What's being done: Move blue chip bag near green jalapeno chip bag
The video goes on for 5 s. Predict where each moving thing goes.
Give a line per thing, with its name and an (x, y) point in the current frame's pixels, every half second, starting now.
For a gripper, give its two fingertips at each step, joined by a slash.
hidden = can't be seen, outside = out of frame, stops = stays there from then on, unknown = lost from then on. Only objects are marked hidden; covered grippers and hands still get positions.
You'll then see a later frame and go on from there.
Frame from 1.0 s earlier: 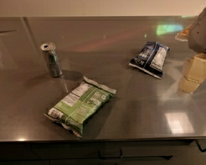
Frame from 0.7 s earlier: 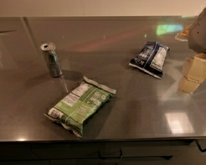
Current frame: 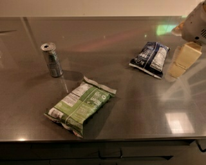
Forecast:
blue chip bag: (150, 59) (150, 59) (150, 59) (150, 59) (150, 59) (150, 59) (148, 59) (148, 57) (147, 54) (139, 55) (131, 62)
robot gripper: (168, 79)/(172, 32) (159, 71)/(171, 33) (151, 65)/(172, 36) (148, 65)/(167, 41) (145, 65)/(163, 46) (144, 65)/(158, 52) (146, 65)/(151, 60) (148, 63)/(150, 59) (147, 60)/(149, 57) (140, 61)/(142, 57) (133, 67)/(135, 62)

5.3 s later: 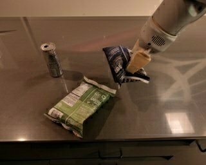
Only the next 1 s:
blue chip bag: (125, 66) (122, 72) (118, 78)
robot gripper: (128, 71)/(130, 65) (125, 74)/(125, 64) (121, 77)/(120, 63)

